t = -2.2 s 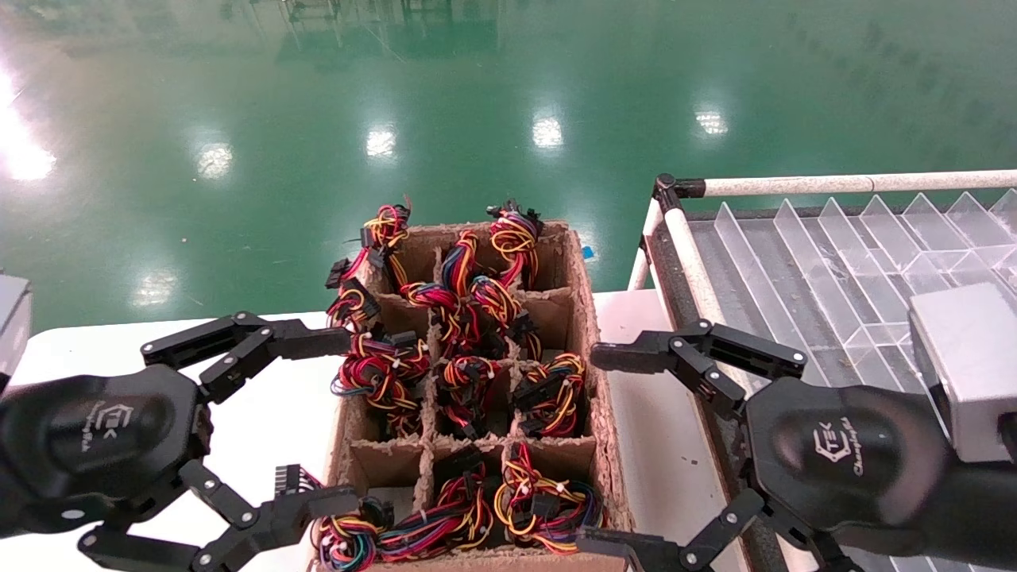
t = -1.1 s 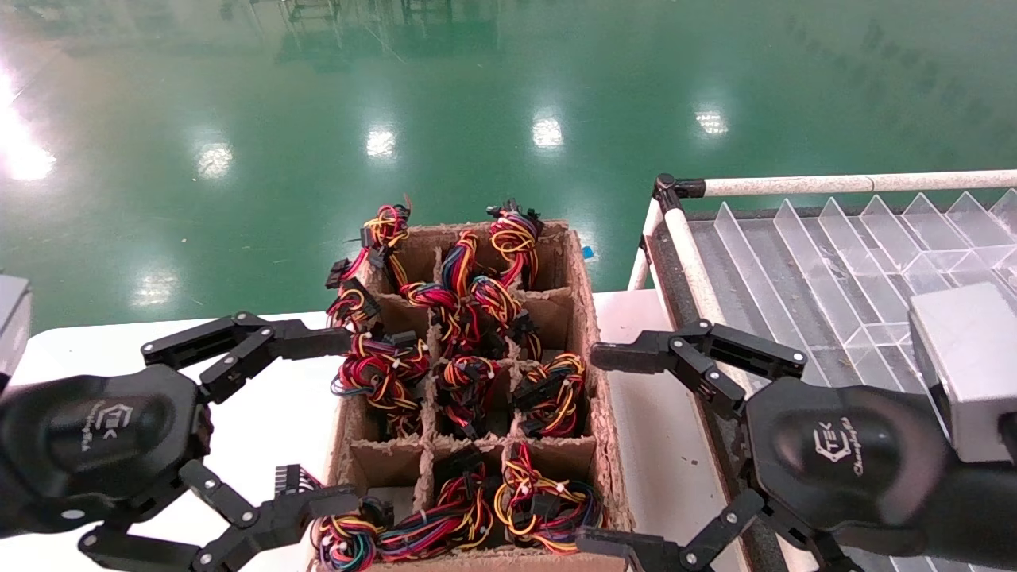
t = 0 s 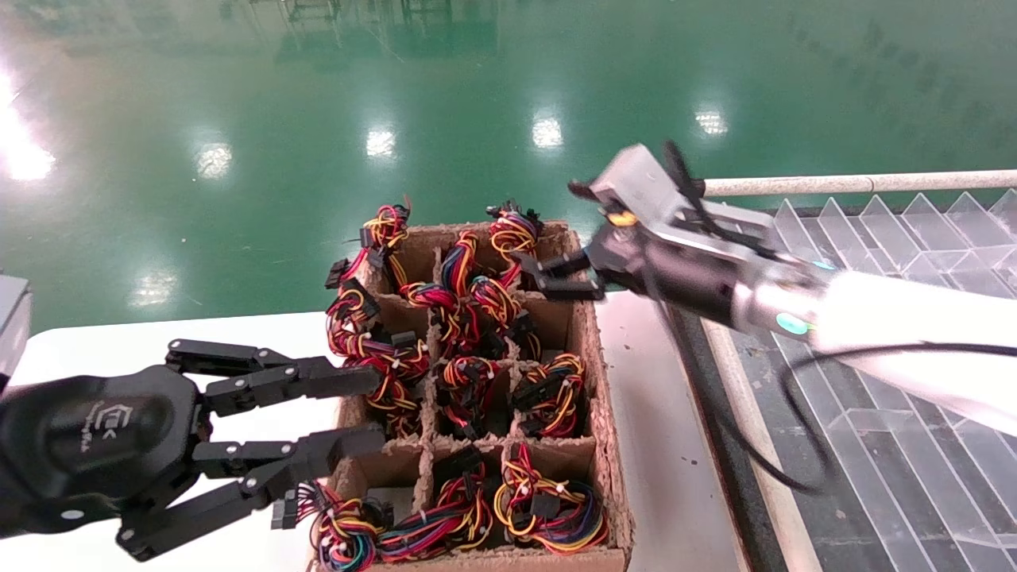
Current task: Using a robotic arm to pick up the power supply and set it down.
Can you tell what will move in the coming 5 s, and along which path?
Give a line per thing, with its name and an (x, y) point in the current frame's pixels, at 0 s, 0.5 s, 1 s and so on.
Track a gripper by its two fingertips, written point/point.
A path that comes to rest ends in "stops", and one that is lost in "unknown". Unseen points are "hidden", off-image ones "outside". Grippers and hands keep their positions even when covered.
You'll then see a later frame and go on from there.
gray power supply with colored cables: (526, 257) (526, 257) (526, 257) (526, 258) (525, 254) (539, 208) (591, 125) (672, 102) (721, 147) (728, 165) (730, 167)
robot's left gripper: (377, 448)/(374, 375) (382, 420)/(381, 398) stops
robot's right gripper: (518, 288)/(559, 231) (498, 262)/(539, 215) (494, 268)/(531, 227) (495, 268)/(520, 240) (500, 248)/(510, 237) (515, 146)/(522, 136) outside outside (738, 42)/(745, 30) (743, 58)/(749, 47) (738, 56)/(743, 46)

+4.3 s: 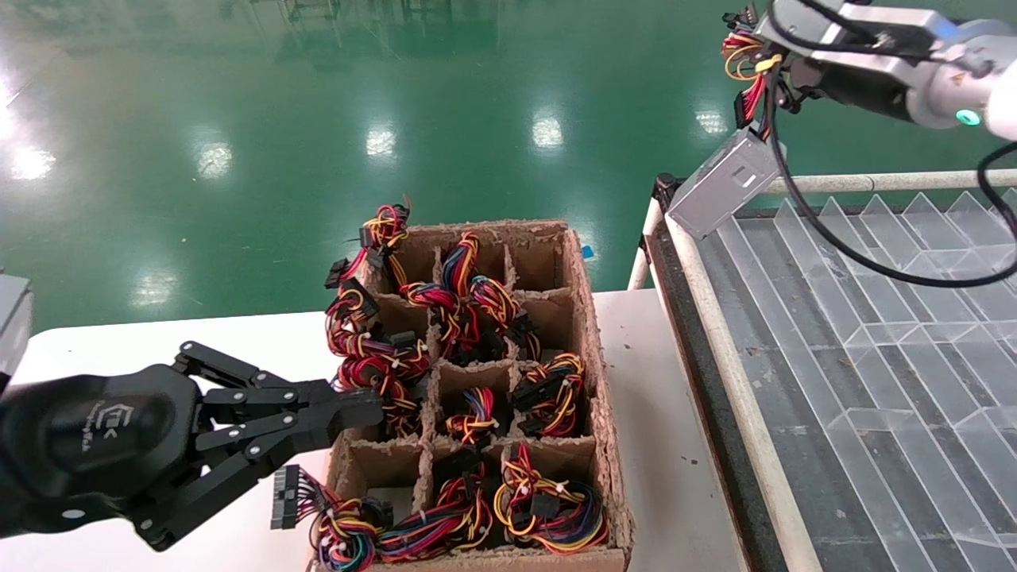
gray power supply with colored cables: (728, 164) (729, 166) (731, 168) (727, 172) (712, 183) (710, 191) (706, 192) stops
robot's left gripper: (382, 413)/(382, 405) (382, 413)/(382, 405) (382, 413)/(382, 405) (382, 413)/(382, 405) (382, 413)/(382, 405) (382, 413)/(382, 405) (382, 413)/(382, 405) (382, 413)/(382, 405) (382, 413)/(382, 405) (382, 421)/(381, 397) (375, 452)/(373, 372)
robot's right gripper: (743, 58)/(749, 47) (739, 57)/(744, 46) (739, 57)/(744, 46) (724, 66)/(728, 56) (677, 97)/(680, 87) (671, 112)/(675, 99) (663, 135)/(676, 105) (654, 158)/(684, 110) (647, 168)/(689, 109) (632, 207)/(672, 143) (609, 292)/(641, 212)

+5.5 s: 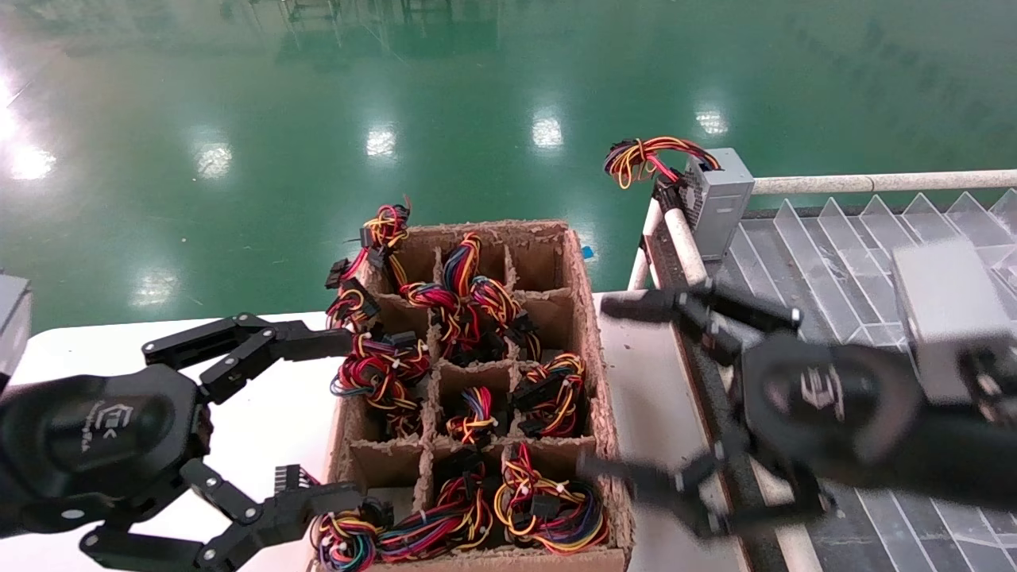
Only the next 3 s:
robot's right gripper: (590, 466)/(603, 344) outside/(588, 434) (591, 569)/(591, 415) (590, 560)/(592, 409) stops

